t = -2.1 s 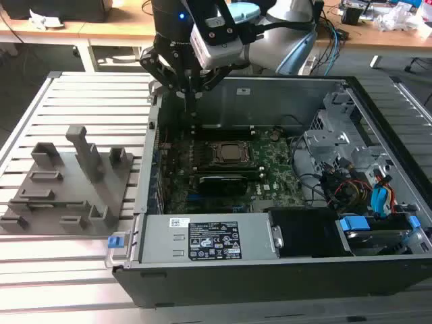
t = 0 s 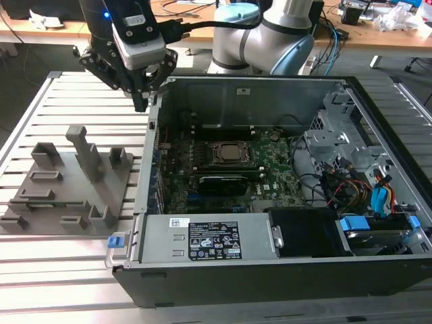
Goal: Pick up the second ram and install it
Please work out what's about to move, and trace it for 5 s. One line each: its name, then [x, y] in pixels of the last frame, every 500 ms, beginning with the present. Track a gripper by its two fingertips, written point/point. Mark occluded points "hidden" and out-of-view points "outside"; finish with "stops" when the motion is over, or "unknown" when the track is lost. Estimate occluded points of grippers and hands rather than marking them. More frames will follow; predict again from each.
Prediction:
gripper: [128, 115]/[128, 115] [113, 116]/[112, 116] [102, 116]/[101, 116] [82, 116]/[81, 116] [63, 116]/[62, 116] [40, 116]/[39, 116] [29, 117]/[28, 117] [14, 117]/[14, 117] [3, 119]/[3, 119] outside outside

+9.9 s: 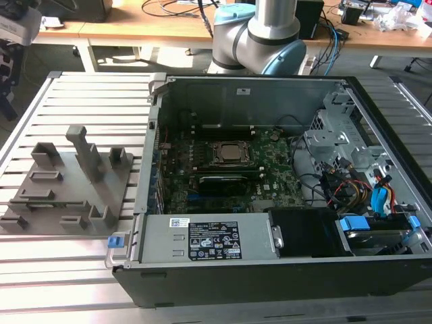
gripper: outside outside outside outside outside outside outside outside outside [4, 135]/outside [8, 141]/outside

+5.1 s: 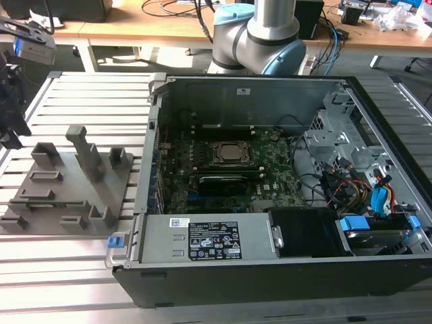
gripper: [9, 142]/outside [12, 146]/[3, 158] [16, 151]/[7, 163] [20, 156]/[12, 168] [23, 160]/[15, 172] [26, 164]/[18, 176] [29, 168]/[21, 180] [31, 171]/[24, 183] [33, 174]/[26, 186] [32, 182]/[25, 195] [31, 193]/[24, 206]

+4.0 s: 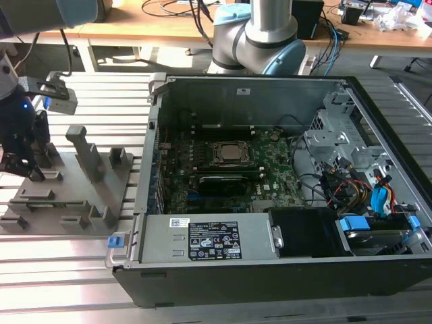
gripper: [33, 174]/[26, 186] [32, 182]/[25, 195] [31, 193]/[24, 206] [34, 199]/[28, 212] [40, 201]/[34, 214] [43, 205]/[38, 218] [42, 209]/[40, 214] stops

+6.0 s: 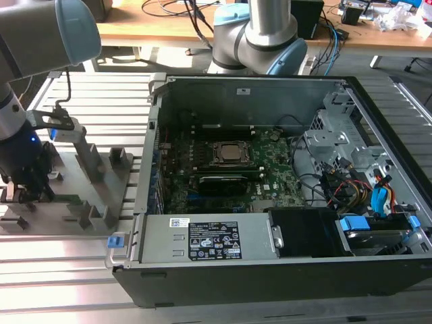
green RAM stick: [44, 199] [42, 196] [41, 194] [39, 192] [37, 189] [34, 185] [31, 180] [28, 176] [25, 170] [21, 165] [20, 163]
gripper: [37, 205]/[36, 207] [34, 202]/[33, 204] [32, 201]/[31, 202] [30, 198]/[29, 200] [26, 194]/[25, 196] [23, 190]/[22, 192] [19, 186]/[18, 188] [15, 182]/[14, 184] [11, 177]/[10, 179] [6, 172]/[4, 174] [1, 167]/outside

